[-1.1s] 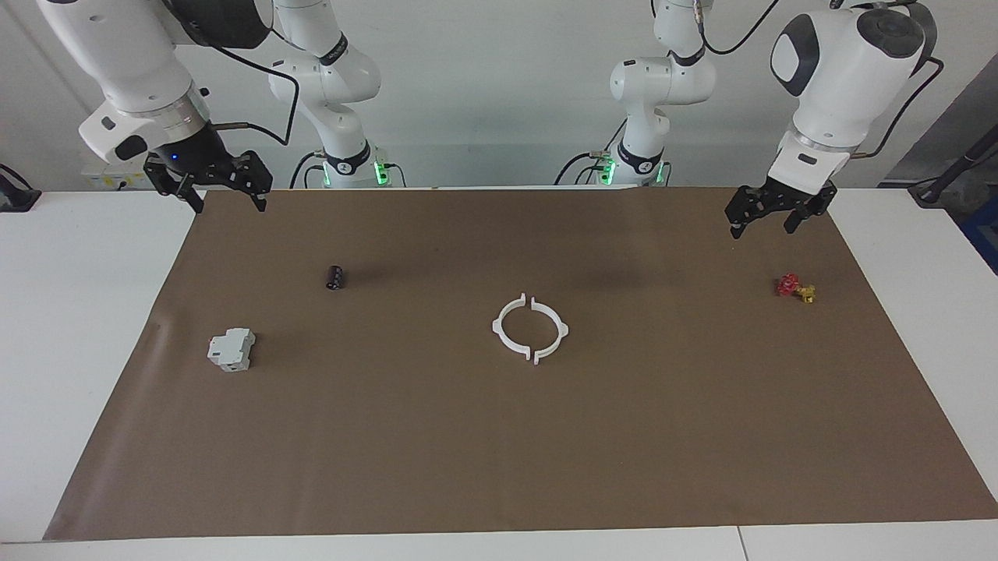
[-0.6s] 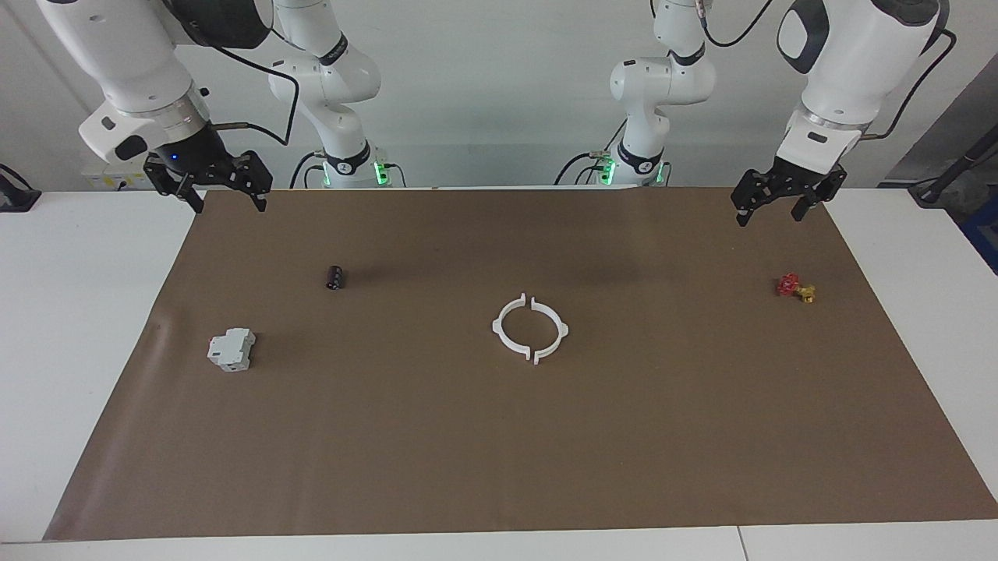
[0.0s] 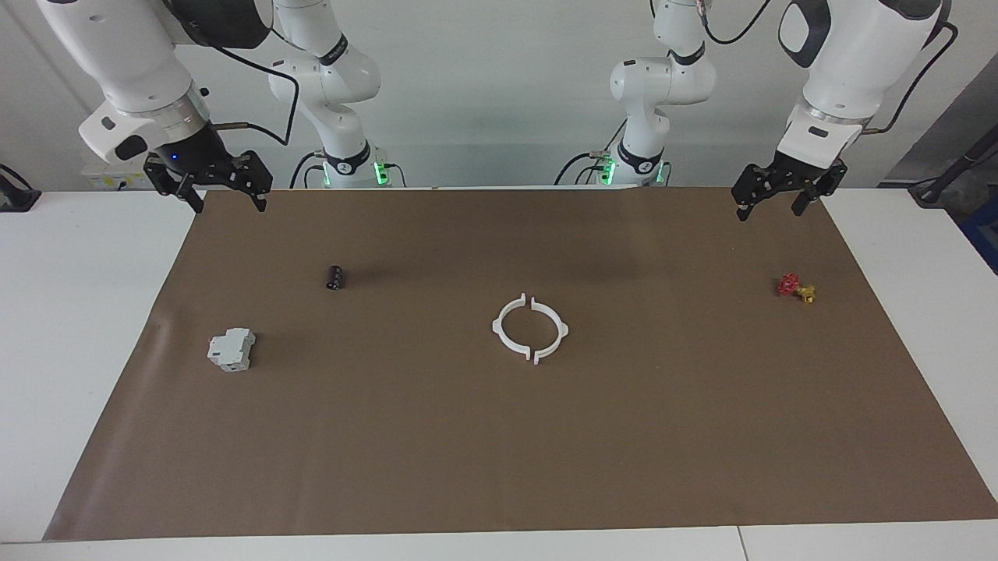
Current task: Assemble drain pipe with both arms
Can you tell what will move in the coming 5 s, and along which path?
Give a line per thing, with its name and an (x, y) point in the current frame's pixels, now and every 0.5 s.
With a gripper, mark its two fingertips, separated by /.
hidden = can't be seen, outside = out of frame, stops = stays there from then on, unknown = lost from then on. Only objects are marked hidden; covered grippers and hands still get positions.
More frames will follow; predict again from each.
robot's left gripper: (748, 215)/(799, 209) (755, 209)/(808, 206) (755, 209)/(808, 205) (755, 198)/(809, 195) (763, 192)/(818, 188) (762, 194)/(817, 191) (758, 198)/(813, 195) stops

